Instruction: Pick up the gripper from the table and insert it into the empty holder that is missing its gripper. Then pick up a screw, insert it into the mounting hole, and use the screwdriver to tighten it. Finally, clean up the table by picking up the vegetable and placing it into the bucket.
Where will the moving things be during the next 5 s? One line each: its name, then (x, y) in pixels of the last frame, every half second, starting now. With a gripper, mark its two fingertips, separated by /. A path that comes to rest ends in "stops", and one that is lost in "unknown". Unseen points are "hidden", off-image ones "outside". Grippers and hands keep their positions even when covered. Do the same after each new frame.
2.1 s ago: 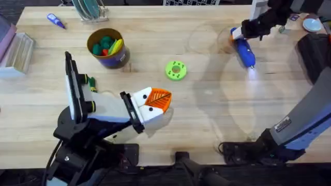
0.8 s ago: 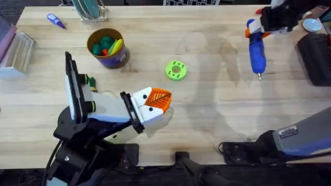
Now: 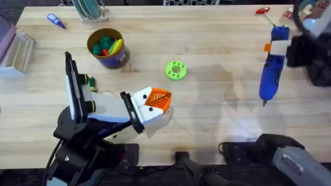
blue electric screwdriver: (273, 64) (261, 68) (256, 55) (241, 39) (214, 37) (186, 40) (159, 43) (154, 44) (152, 46) (152, 41) (155, 41)
right gripper: (264, 48)/(276, 48) (254, 54)/(267, 51) (252, 44)/(268, 37) (237, 30)/(258, 18) (208, 31)/(230, 14) (178, 37)/(200, 18) (149, 43)/(170, 22) (143, 43)/(164, 24) (140, 43)/(161, 25) (140, 39)/(162, 20) (144, 39)/(166, 20)

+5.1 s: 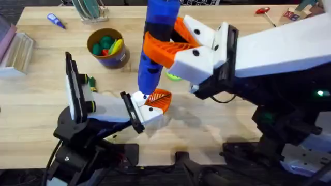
blue electric screwdriver: (156, 42) (154, 44) (154, 42) (155, 38) (154, 42) (153, 45) (159, 35) (189, 35) hidden hidden (211, 40)
right gripper: (145, 40)/(167, 21) (143, 42)/(164, 23) (142, 39)/(165, 20) (144, 35)/(167, 15) (143, 40)/(164, 21) (141, 42)/(162, 24) (149, 29)/(172, 11) (174, 29)/(193, 15) (209, 47)/(213, 36) (206, 48)/(207, 37) (206, 49)/(209, 35)

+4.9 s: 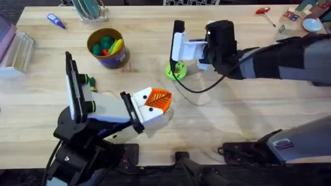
left gripper: (171, 92)/(172, 95) (168, 89)/(175, 99) (166, 85)/(178, 104) (162, 80)/(179, 105) (155, 73)/(175, 93) (147, 66)/(171, 80) (138, 61)/(168, 71) (116, 62)/(149, 67) (86, 80)/(115, 70) (79, 96)/(107, 79) (88, 98)/(106, 87)
right gripper: (205, 49)/(206, 34) (210, 52)/(221, 38) (214, 56)/(237, 42) (217, 60)/(248, 46) (211, 63)/(241, 49) (206, 66)/(234, 52) (203, 67)/(231, 54) stops

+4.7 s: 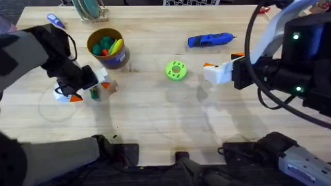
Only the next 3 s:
green toy asparagus bundle: (93, 88) (93, 88) (90, 92) (72, 64) (96, 30) (102, 30) (104, 37)
left gripper: (83, 100)/(110, 84) (92, 96)/(102, 89) (92, 99)/(100, 95) (73, 70)/(83, 66) (94, 41)/(103, 41) (99, 41)/(108, 41) (102, 43)/(111, 44)

